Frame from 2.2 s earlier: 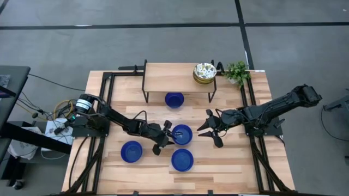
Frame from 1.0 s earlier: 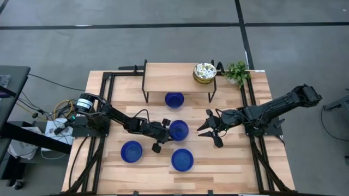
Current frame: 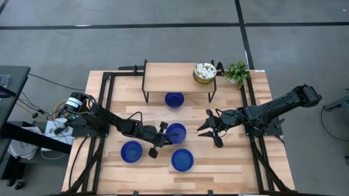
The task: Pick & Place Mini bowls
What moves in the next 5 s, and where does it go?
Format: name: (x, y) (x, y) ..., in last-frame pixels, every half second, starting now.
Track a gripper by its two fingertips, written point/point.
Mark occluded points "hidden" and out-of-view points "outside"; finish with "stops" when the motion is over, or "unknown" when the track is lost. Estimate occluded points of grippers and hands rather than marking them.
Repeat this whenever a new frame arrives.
blue mini bowl: (176, 133) (176, 133) (166, 126) (164, 117) (173, 93) (166, 74) (165, 74) stops
robot's left gripper: (173, 144)/(173, 144) (173, 144)/(173, 144) (166, 137)/(166, 137) (166, 127)/(166, 128) (177, 103)/(177, 103) (171, 79)/(171, 79) (171, 80)/(171, 80) (171, 81)/(171, 82) (169, 79)/(172, 83) (161, 85)/(163, 90) (159, 119)/(160, 124)

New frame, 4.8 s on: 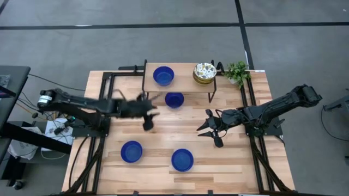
robot's left gripper: (158, 108)/(159, 113) (159, 122)/(159, 128) (160, 130)/(159, 135) stops
robot's right gripper: (198, 135)/(197, 131) (191, 139)/(190, 135) (182, 136)/(182, 132) (180, 130)/(180, 126) (176, 115)/(177, 111) (176, 107)/(178, 104) (175, 110)/(176, 106) (175, 114)/(176, 110) (175, 112)/(176, 108) (178, 111)/(179, 107) (179, 110)/(179, 106)

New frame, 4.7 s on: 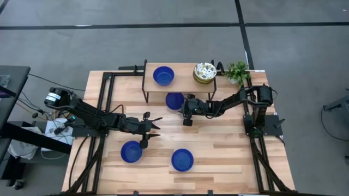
blue mini bowl: (175, 100) (174, 99) (176, 99) (179, 100) (178, 106) (175, 114) (173, 122) (173, 124) stops
robot's left gripper: (161, 130)/(160, 135) (161, 130)/(160, 135) (161, 130)/(160, 135) (161, 130)/(160, 135) (161, 130)/(160, 135) (161, 130)/(160, 135) (161, 130)/(160, 135) (163, 131)/(162, 136) (168, 132)/(167, 137) stops
robot's right gripper: (179, 111)/(179, 107) (179, 110)/(179, 106) (179, 109)/(179, 107) (179, 108)/(179, 108) (178, 116)/(178, 116) (175, 126)/(175, 126) (175, 132)/(175, 132) (176, 134)/(176, 134) (177, 135)/(176, 132) stops

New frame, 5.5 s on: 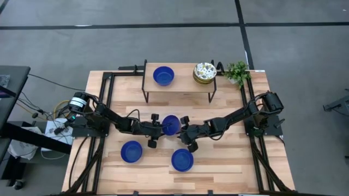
blue mini bowl: (171, 125) (169, 121) (168, 122) (169, 111) (169, 90) (166, 69) (164, 68) (164, 72) (164, 75) stops
robot's left gripper: (167, 129)/(166, 134) (167, 131)/(167, 131) (167, 132)/(167, 132) (168, 123)/(168, 123) (171, 102)/(171, 102) (168, 76)/(168, 76) (168, 76)/(168, 77) (167, 77)/(167, 78) (166, 76)/(168, 79) (164, 70)/(166, 73) (151, 57)/(153, 59)
robot's right gripper: (178, 137)/(177, 134) (178, 137)/(177, 134) (178, 136)/(177, 134) (183, 133)/(182, 130) (185, 132)/(185, 129) stops

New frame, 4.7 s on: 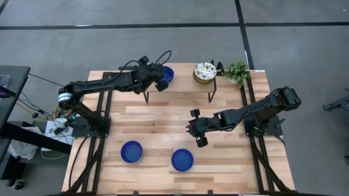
robot's left gripper: (159, 65)/(161, 68) (151, 54)/(153, 55) (152, 58)/(153, 58) (156, 59)/(157, 60) (173, 97)/(173, 98) (150, 144)/(150, 145) (138, 149)/(138, 151) (138, 148)/(138, 150) (137, 147)/(137, 149) (140, 148)/(140, 151) (145, 158)/(144, 161)

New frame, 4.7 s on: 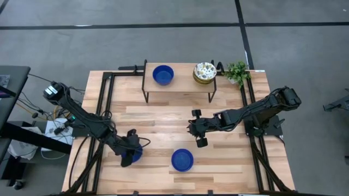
blue mini bowl: (131, 152) (131, 152) (131, 152) (131, 152) (131, 151) (131, 145) (130, 142) stops
robot's left gripper: (142, 151)/(142, 154) (142, 156)/(140, 159) (137, 141)/(137, 144) (139, 142)/(138, 146) (137, 142)/(137, 146) (135, 143)/(135, 146) (135, 143)/(135, 147) (135, 143)/(135, 146) (138, 140)/(137, 144) (136, 145)/(135, 149) (135, 148)/(135, 152)

